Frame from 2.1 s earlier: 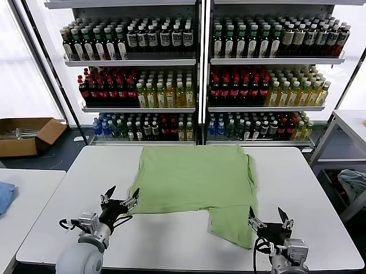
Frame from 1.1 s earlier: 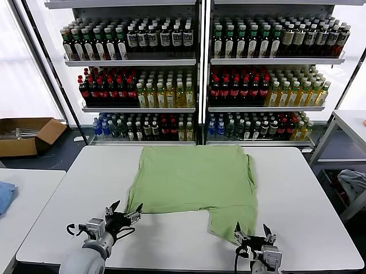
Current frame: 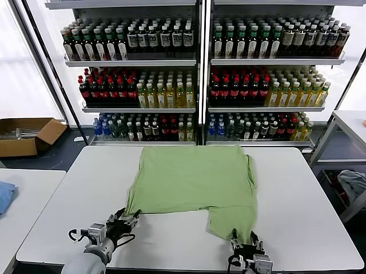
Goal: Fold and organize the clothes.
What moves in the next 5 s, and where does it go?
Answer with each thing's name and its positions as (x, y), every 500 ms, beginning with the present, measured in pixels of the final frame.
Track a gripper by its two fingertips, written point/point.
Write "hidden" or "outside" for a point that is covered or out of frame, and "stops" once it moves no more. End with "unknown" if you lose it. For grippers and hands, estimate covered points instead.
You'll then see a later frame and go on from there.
green polo shirt: (198, 185) (198, 186) (197, 179) (196, 167) (196, 166) (196, 166) (196, 165) (196, 166) (196, 166) (196, 166) (196, 170)
robot's left gripper: (124, 209)/(138, 211) (133, 211)/(135, 212) (131, 194)/(132, 194) (133, 172)/(134, 172) (143, 159)/(144, 158) (145, 161)/(147, 161) (138, 160)/(150, 159) (132, 166)/(150, 166) (131, 170)/(150, 171) (131, 174)/(150, 176) (136, 178)/(146, 179)
robot's right gripper: (249, 242)/(237, 240) (248, 235)/(246, 235) (253, 198)/(251, 198) (251, 168)/(249, 168) (240, 154)/(239, 154) (238, 157)/(232, 158) (245, 158)/(228, 156) (260, 169)/(239, 165) (263, 179)/(242, 176) (260, 186)/(242, 183) (250, 191)/(244, 190)

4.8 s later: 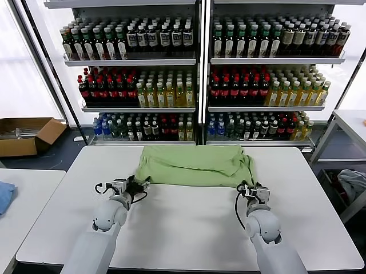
green polo shirt: (196, 166) (197, 175) (199, 184) (201, 194) (202, 202) (201, 206) stops
robot's left gripper: (134, 177)/(149, 178) (138, 180)/(142, 181) (136, 187)/(138, 188) (135, 212)/(136, 212) (132, 223)/(135, 224) (127, 201)/(145, 204) (131, 171)/(153, 175) (139, 161)/(157, 163) (136, 164)/(154, 167) (135, 166)/(152, 169) (139, 170)/(153, 172)
robot's right gripper: (253, 189)/(243, 187) (248, 194)/(246, 193) (253, 198)/(251, 198) (259, 224)/(257, 224) (267, 239)/(259, 238) (298, 201)/(272, 197) (268, 156)/(246, 157) (253, 145)/(234, 145) (245, 154)/(228, 154) (242, 161)/(224, 161) (239, 168)/(225, 167)

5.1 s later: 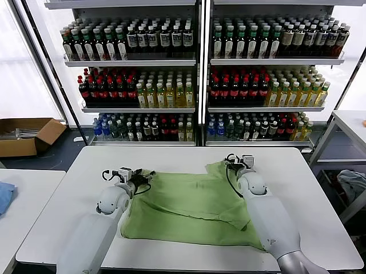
green polo shirt: (200, 208) (200, 208) (200, 208) (199, 207) (196, 209) (197, 217) (198, 219) stops
robot's left gripper: (141, 171)/(153, 173) (150, 174)/(151, 174) (152, 170)/(153, 170) (149, 165)/(150, 165) (145, 173)/(146, 173) (144, 187)/(145, 187) (143, 194)/(144, 195) (141, 191)/(148, 192) (124, 189)/(144, 191) (122, 197)/(143, 196) (128, 201)/(142, 199)
robot's right gripper: (238, 169)/(226, 169) (233, 173)/(231, 173) (232, 167)/(231, 166) (238, 154)/(236, 154) (248, 173)/(247, 172) (260, 201)/(259, 201) (259, 214)/(258, 214) (263, 216)/(253, 215) (285, 190)/(259, 187) (284, 186)/(256, 184) (280, 183)/(252, 181)

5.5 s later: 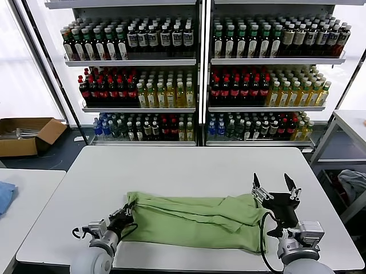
green polo shirt: (197, 221) (131, 213) (103, 208) (122, 209) (130, 210) (132, 210) stops
robot's left gripper: (131, 202)/(133, 202) (82, 192)/(84, 192) (49, 176)/(51, 176) (112, 182)/(113, 182) (147, 186)/(149, 186) (160, 195)/(162, 195) (164, 196)/(176, 198) (125, 179)/(145, 179) (99, 190)/(119, 188) (99, 199)/(118, 197) (107, 202)/(118, 202)
robot's right gripper: (281, 178)/(253, 177) (276, 175)/(248, 174) (275, 172)/(247, 171) (280, 178)/(252, 176) (282, 187)/(254, 184) (283, 189)/(255, 186) (278, 189)/(251, 187) (266, 186)/(240, 184) (261, 184)/(235, 183) (258, 186)/(232, 186) (257, 187)/(231, 187)

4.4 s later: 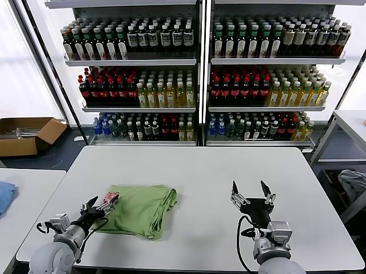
green polo shirt: (134, 211) (135, 211) (132, 211) (96, 200) (72, 193) (101, 197) (130, 201) (154, 204) (154, 203) (154, 203) (157, 202)
robot's left gripper: (98, 197)/(117, 195) (105, 202)/(119, 201) (109, 203)/(111, 203) (71, 190)/(72, 190) (52, 174)/(54, 174) (134, 183)/(136, 184) (166, 187)/(168, 188) (166, 177)/(179, 179) (126, 176)/(148, 177) (116, 178)/(138, 178) (113, 180)/(135, 179)
robot's right gripper: (258, 186)/(232, 185) (257, 188)/(231, 187) (260, 185)/(234, 185) (259, 183)/(233, 182) (261, 184)/(235, 184) (267, 193)/(240, 191) (260, 197)/(234, 196) (238, 202)/(215, 200) (202, 201)/(183, 197) (185, 207)/(174, 204) (184, 206)/(183, 206)

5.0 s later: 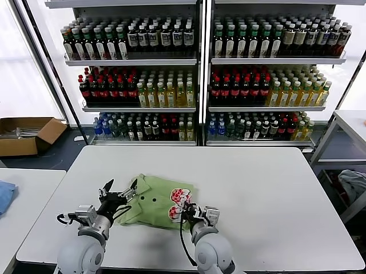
green polo shirt: (157, 202) (193, 196) (195, 196) stops
robot's left gripper: (113, 180)/(135, 179) (117, 180)/(140, 180) (121, 183)/(143, 182) (119, 187)/(141, 186) (117, 191)/(139, 190) (118, 195)/(140, 194) (122, 195)/(145, 195) (121, 195)/(143, 195) (120, 190)/(143, 189) (117, 182)/(140, 181) (117, 183)/(141, 182)
robot's right gripper: (184, 206)/(183, 206) (219, 196)/(218, 196) (238, 179)/(225, 181) (212, 170)/(192, 176) (201, 180)/(182, 184) (200, 181)/(180, 184) (207, 188)/(186, 191) (207, 197)/(186, 199) (213, 189)/(192, 192) (244, 189)/(220, 192) (257, 194)/(232, 195)

